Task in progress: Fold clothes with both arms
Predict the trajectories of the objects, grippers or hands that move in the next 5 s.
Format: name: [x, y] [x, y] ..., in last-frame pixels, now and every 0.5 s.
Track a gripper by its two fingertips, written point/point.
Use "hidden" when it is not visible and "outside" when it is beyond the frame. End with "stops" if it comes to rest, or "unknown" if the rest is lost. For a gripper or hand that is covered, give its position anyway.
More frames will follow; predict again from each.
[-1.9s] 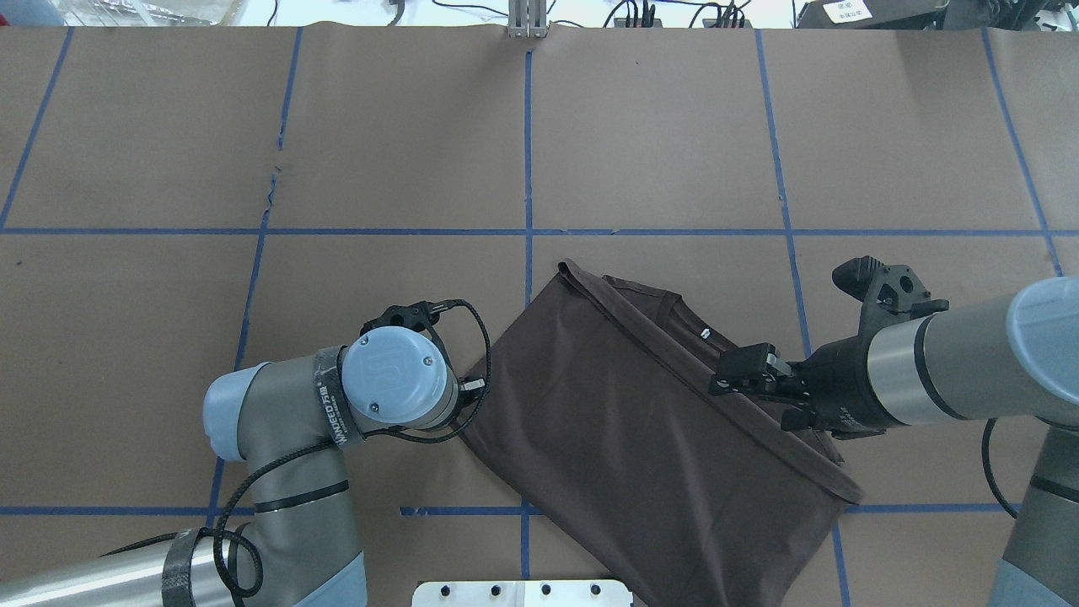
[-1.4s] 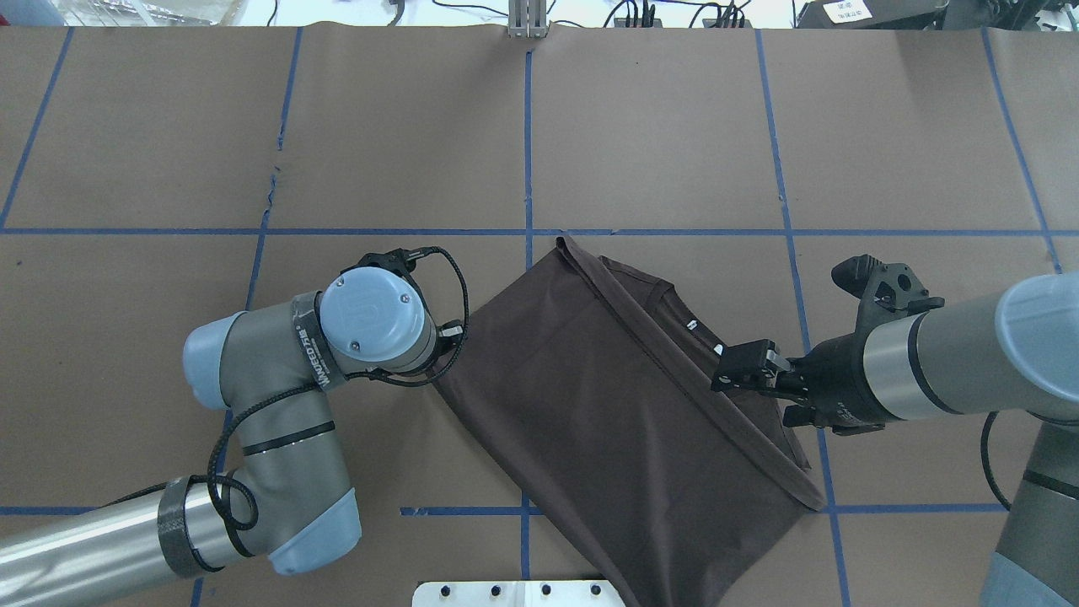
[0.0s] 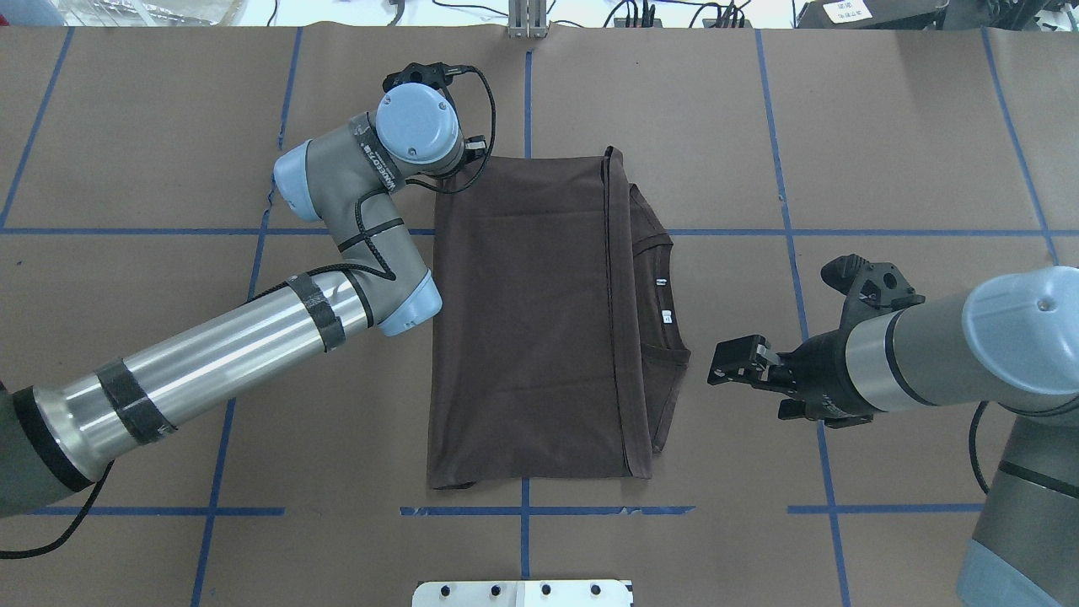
robot's left gripper: [447, 164]/[447, 164] [446, 149]/[448, 148] [412, 126]/[455, 122] [383, 134]/[444, 134] [365, 148]/[430, 150] stops
robot's right gripper: [713, 378]/[777, 409] [699, 370]/[763, 401] [690, 358]/[754, 387] [651, 357]/[719, 376] [607, 394]/[674, 401] [593, 433]/[659, 434] [602, 442]/[667, 439] [611, 443]/[676, 439] [621, 435]/[686, 431] [662, 423]/[728, 417] [691, 405]/[759, 398]

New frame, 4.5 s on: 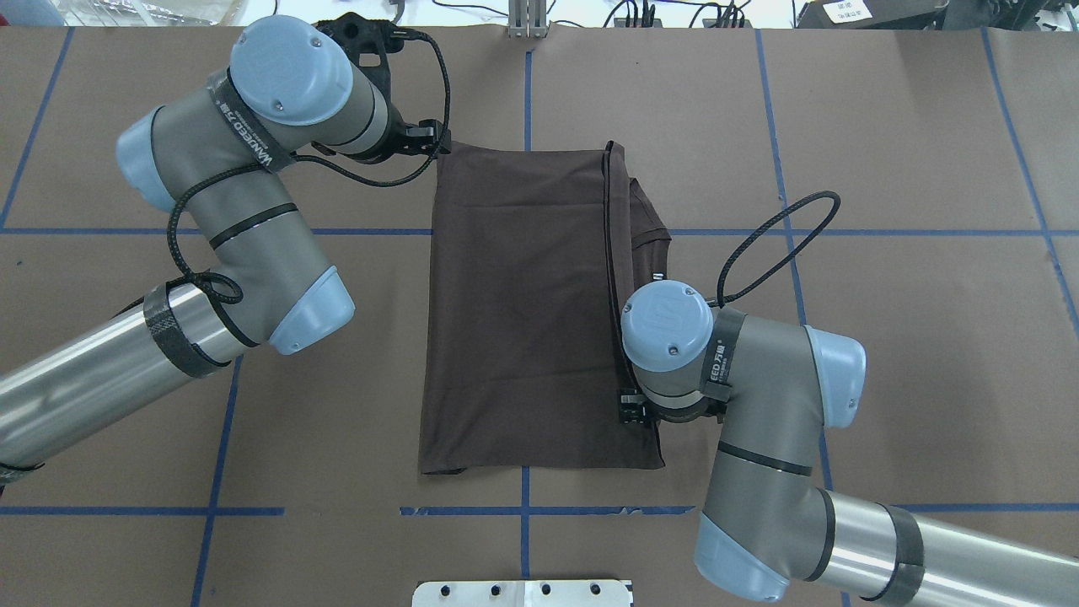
robot's left gripper: [365, 151]/[431, 151] [367, 151]/[432, 152] [360, 225]/[424, 217] [388, 380]/[450, 359] [404, 447]/[459, 422] [403, 453]/[451, 430] [407, 462]/[452, 440] [414, 466]/[453, 446] [439, 456]/[441, 455] stops
robot's right gripper: [663, 423]/[729, 417] [690, 404]/[758, 397] [642, 352]/[712, 347] [618, 345]/[689, 347] [614, 343]/[685, 347] [612, 343]/[684, 346] [613, 342]/[685, 345] [614, 341]/[686, 345] [618, 342]/[689, 346] [611, 355]/[683, 368] [616, 405]/[680, 428]

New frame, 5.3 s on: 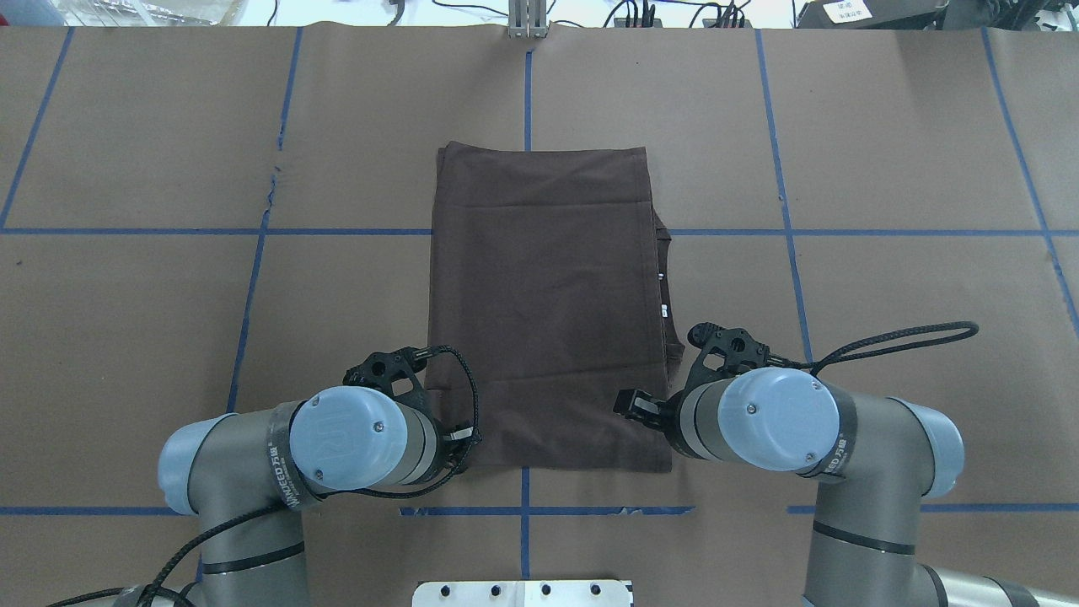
dark brown T-shirt: [548, 309] [548, 309] [548, 309] [548, 309] [548, 309] [548, 309] [548, 309] [547, 315] [545, 331] [541, 347] [540, 338]
robot's left gripper: [442, 452]/[444, 451] [443, 451]/[445, 451] [443, 451]/[445, 451] [442, 451]/[444, 451] [442, 452]/[444, 451] [443, 452]/[445, 452] [444, 452]/[445, 451] [443, 453]/[445, 453] [444, 490]/[446, 490] [429, 518]/[431, 518] [430, 418]/[432, 418]
robot's right gripper: [631, 413]/[693, 438] [627, 416]/[687, 439] [625, 417]/[684, 439] [626, 419]/[673, 437] [629, 420]/[666, 434] [632, 419]/[654, 427] [641, 420]/[644, 421] [637, 420]/[640, 421] [643, 437]/[647, 438] [646, 447]/[649, 448] [633, 367]/[636, 368]

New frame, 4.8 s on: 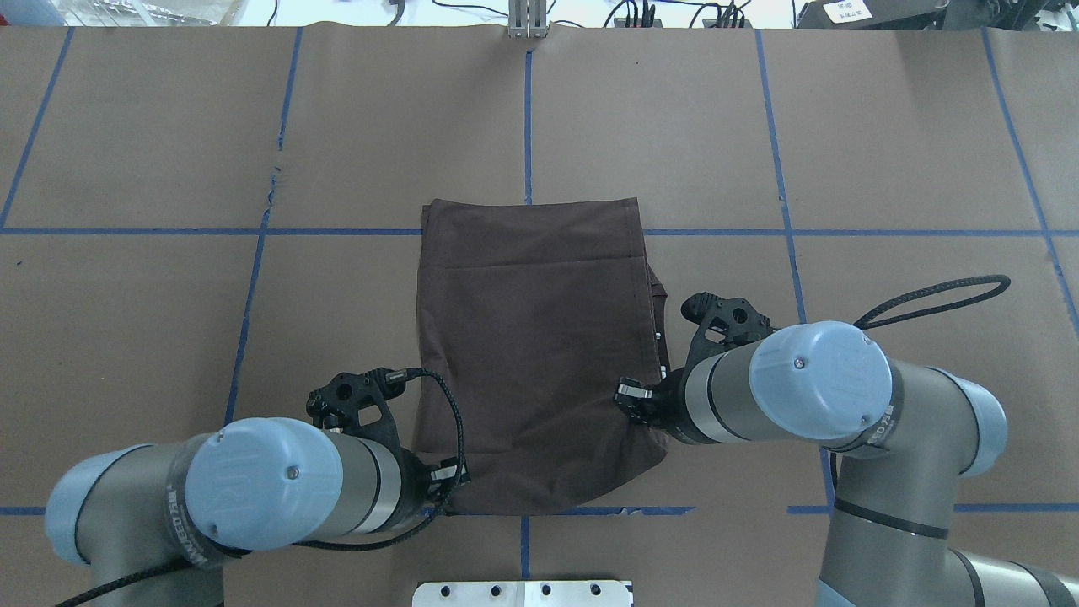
dark brown T-shirt: [539, 356] [541, 315] [540, 285] [542, 273] [545, 265] stops
robot's left gripper: [434, 484]/[436, 483] [421, 339]/[423, 338] [420, 254]/[421, 253] [412, 206]/[421, 204] [349, 144]/[401, 137] [322, 155]/[384, 151] [149, 99]/[216, 115] outside outside outside outside
robot's right gripper: [637, 413]/[640, 415] [627, 308]/[630, 309] [611, 239]/[614, 241] [619, 197]/[625, 200] [618, 143]/[658, 160] [666, 118]/[723, 136] [907, 109]/[969, 114] outside outside outside outside

